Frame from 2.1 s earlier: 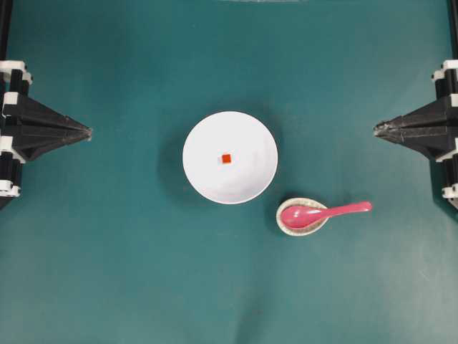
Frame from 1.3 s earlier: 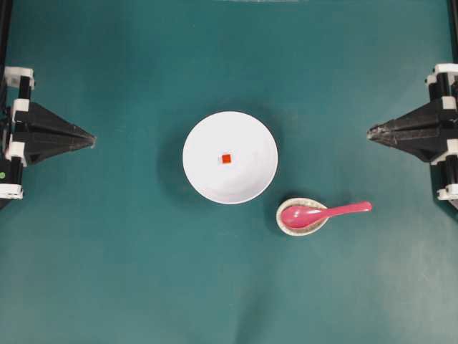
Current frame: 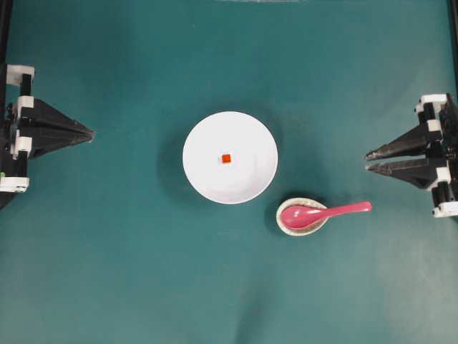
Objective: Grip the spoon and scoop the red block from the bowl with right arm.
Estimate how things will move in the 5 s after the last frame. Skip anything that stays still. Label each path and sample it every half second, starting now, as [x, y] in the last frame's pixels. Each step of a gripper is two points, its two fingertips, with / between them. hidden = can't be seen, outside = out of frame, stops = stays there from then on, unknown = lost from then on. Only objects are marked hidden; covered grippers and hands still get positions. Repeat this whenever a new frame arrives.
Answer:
right gripper: [365, 157]/[366, 168] [350, 171]/[351, 193] [349, 180]/[351, 203] [349, 190]/[352, 213] [342, 197]/[344, 219] [341, 199]/[344, 220] [342, 200]/[344, 219] [341, 201]/[343, 219] stops

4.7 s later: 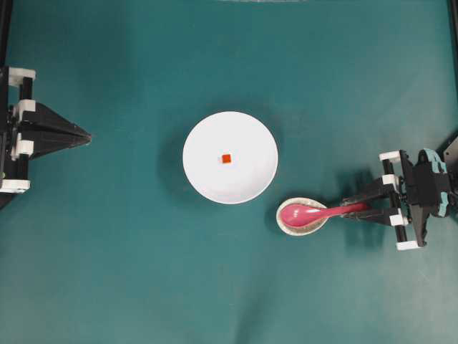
pink spoon: [320, 213] [322, 214] [323, 209] [324, 193] [323, 174] [313, 160] [304, 146] [288, 147] [273, 152] [265, 153] [262, 154]
right gripper: [341, 204]/[341, 216] [343, 204]/[344, 216] [344, 199]/[345, 212] [347, 183]/[348, 197] [348, 164]/[348, 177] [339, 149]/[339, 163] [330, 135]/[329, 149] [312, 134]/[310, 149] [293, 139]/[292, 152] [283, 141]/[284, 153] [280, 142]/[281, 153]

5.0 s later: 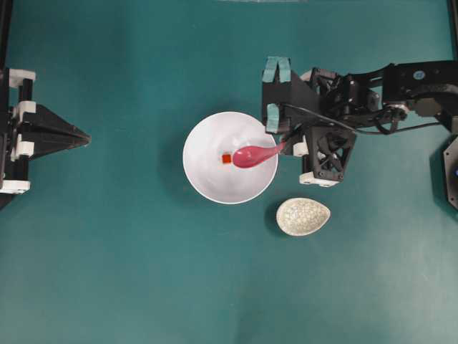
pink spoon: [262, 154] [258, 156] [258, 156] [247, 154] [236, 152] [230, 152] [225, 153] [230, 152] [234, 151] [240, 149] [248, 147]
small red block: [226, 158] [226, 158] [226, 158] [216, 158] [207, 157] [200, 157] [196, 158] [201, 155] [206, 153] [213, 150] [220, 146]
right gripper: [280, 142]/[281, 153] [276, 145]/[277, 155] [274, 145]/[276, 156] [262, 144]/[264, 154] [251, 142]/[254, 152] [246, 141]/[248, 152] [242, 142]/[244, 153] [247, 140]/[249, 152] [253, 139]/[254, 151] [261, 138]/[261, 150] [270, 136]/[270, 149]

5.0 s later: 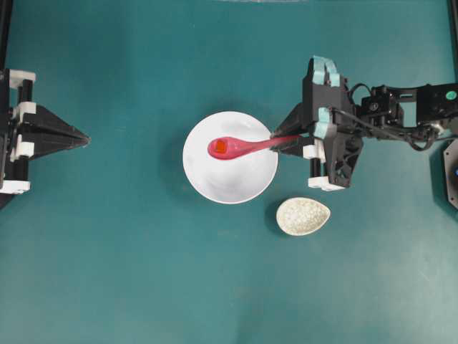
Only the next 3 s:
pink spoon: [248, 147] [250, 143] [248, 138] stops
small red block: [220, 146] [220, 142] [218, 138] stops
right gripper: [270, 136]/[270, 149] [274, 132]/[274, 146] [273, 127]/[273, 141] stops

